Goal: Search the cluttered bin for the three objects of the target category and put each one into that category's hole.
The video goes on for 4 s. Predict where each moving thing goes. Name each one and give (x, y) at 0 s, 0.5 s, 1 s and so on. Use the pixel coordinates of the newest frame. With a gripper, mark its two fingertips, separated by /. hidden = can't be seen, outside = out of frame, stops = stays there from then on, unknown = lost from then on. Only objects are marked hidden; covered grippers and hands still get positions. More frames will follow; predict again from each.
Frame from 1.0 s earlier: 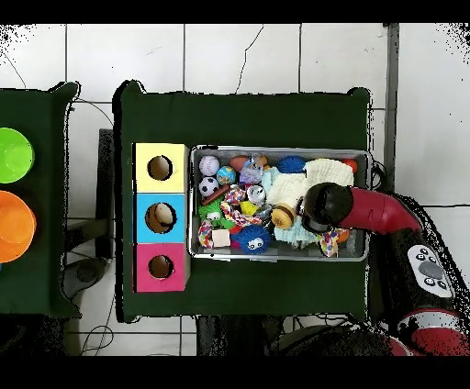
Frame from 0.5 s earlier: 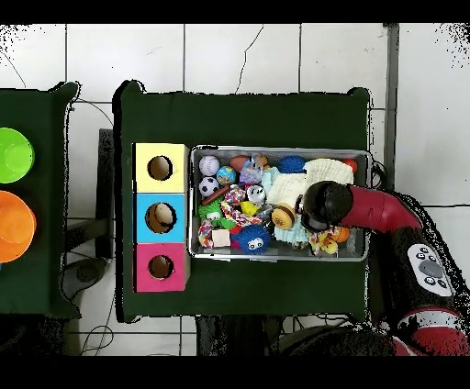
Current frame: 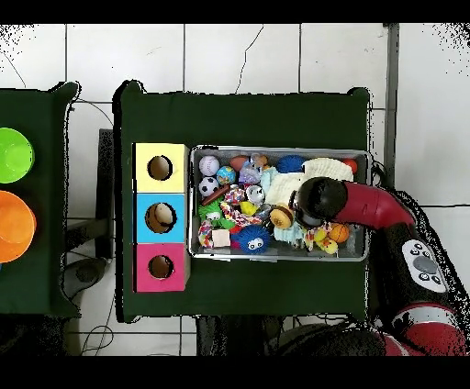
cream knitted cloth: (328, 174) (321, 172) (314, 170) hidden hidden hidden (300, 165) stops
white knitted cloth: (284, 189) (280, 187) (273, 183) hidden hidden hidden hidden hidden hidden
light blue cloth: (291, 228) (289, 225) (288, 212) (283, 205) (281, 206) (279, 209) (276, 211) (274, 213) (273, 214)
colourful patterned cloth: (316, 234) (305, 225) (282, 212) (268, 204) (260, 205) (252, 211) (251, 218) (267, 228) (274, 232)
small silver can: (255, 194) (253, 194) (249, 194) (246, 193) (245, 193) hidden hidden hidden hidden
lavender patterned cloth: (250, 172) (249, 172) (245, 171) (241, 168) (237, 163) (235, 161) stops
robot gripper: (295, 202)/(297, 219) (283, 192)/(287, 209) (269, 180)/(273, 198) (259, 173)/(263, 191) (254, 174)/(259, 192) (246, 181)/(254, 197) (239, 190)/(250, 204) (241, 203)/(255, 212) (242, 208)/(257, 216)

